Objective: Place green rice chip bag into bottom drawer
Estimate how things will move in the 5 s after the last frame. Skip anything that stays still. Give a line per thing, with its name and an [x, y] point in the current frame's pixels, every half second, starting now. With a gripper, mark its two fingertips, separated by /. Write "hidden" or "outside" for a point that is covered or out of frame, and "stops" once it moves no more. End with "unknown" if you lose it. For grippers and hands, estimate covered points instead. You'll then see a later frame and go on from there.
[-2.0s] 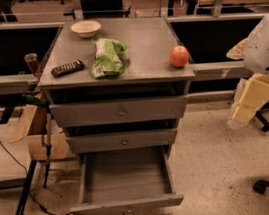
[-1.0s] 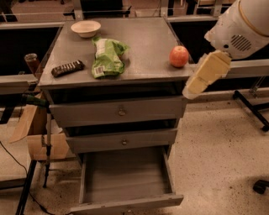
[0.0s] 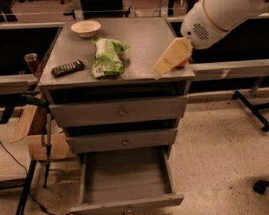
green rice chip bag: [108, 58] [108, 58] [108, 58] [108, 58] [108, 58] [108, 58] [108, 58] [108, 57] [106, 57] [111, 56] [124, 52]
robot gripper with yellow fingers: [155, 77]/[186, 26] [129, 67]/[167, 30] [111, 57]/[158, 36] [100, 49]/[150, 40] [92, 47]/[143, 47] [86, 49]/[136, 48] [79, 53]/[128, 50] [81, 58]/[124, 55] [89, 63]/[119, 60] [100, 66]/[120, 63] [115, 62]/[133, 59]

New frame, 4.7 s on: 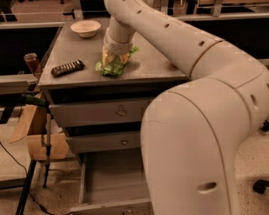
green rice chip bag: [116, 56] [129, 50] [132, 46] [126, 49] [106, 66] [92, 80] [86, 94] [86, 117] [89, 160] [87, 172] [85, 185]
robot gripper with yellow fingers: [105, 66]/[124, 63] [119, 60]/[137, 58] [125, 59]/[139, 55] [120, 64]/[132, 60] [104, 81]/[115, 75] [97, 94]/[108, 86] [94, 108]/[104, 99] [93, 131]/[102, 121] [93, 172]/[101, 163] [89, 183]/[96, 174] [84, 194]/[91, 186]

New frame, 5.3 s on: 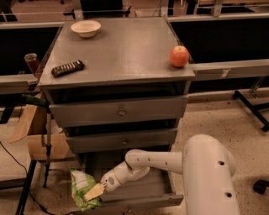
green rice chip bag: [85, 190] [86, 188] [95, 184] [106, 181] [114, 179] [119, 178] [122, 176] [129, 179] [133, 180] [133, 182] [133, 184]
robot gripper with yellow fingers: [85, 199]/[92, 191] [86, 197]/[92, 189] [93, 192]/[99, 186] [104, 187]/[108, 183] [112, 183]/[114, 180] [116, 180]/[118, 178] [117, 178]/[119, 177] [113, 177]/[121, 180] [112, 174]/[125, 181] [108, 178]/[122, 184] [105, 180]/[119, 186]

